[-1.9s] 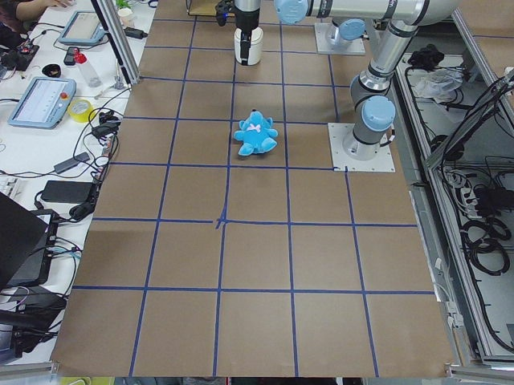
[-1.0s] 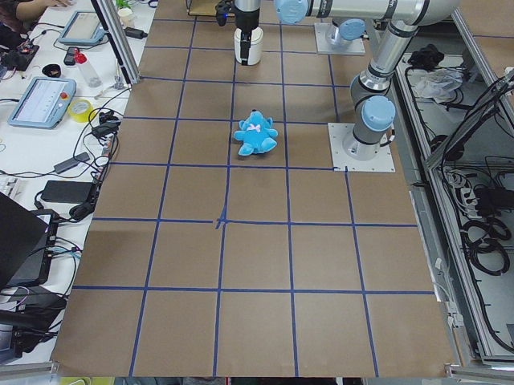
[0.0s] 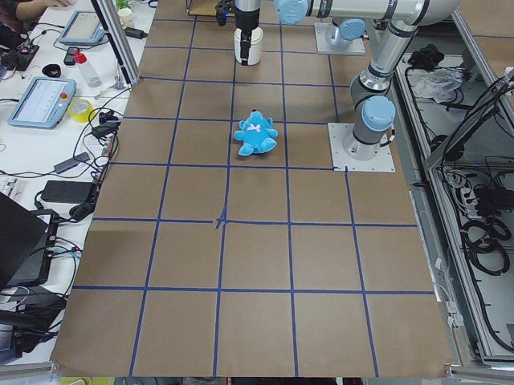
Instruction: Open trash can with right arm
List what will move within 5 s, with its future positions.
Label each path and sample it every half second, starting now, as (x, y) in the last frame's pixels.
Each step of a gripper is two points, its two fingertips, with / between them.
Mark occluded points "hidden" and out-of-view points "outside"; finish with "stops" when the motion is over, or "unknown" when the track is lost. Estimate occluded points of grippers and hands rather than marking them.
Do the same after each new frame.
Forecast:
right gripper: (252, 19)/(252, 19) (252, 21)/(252, 21) (252, 24)/(252, 24) (252, 28)/(252, 28) (252, 32)/(252, 32) (252, 29)/(252, 29) (252, 26)/(252, 26) (252, 23)/(252, 23) stops

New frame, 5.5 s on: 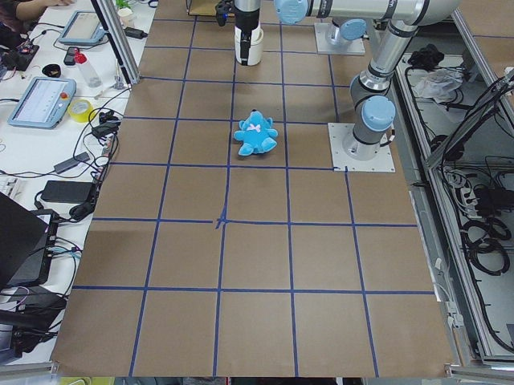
right gripper: (252, 22)/(252, 22) (252, 19)/(252, 19) (252, 15)/(252, 15) (252, 13)/(252, 13) (252, 11)/(252, 11) (252, 11)/(252, 11) (252, 12)/(252, 12) stops

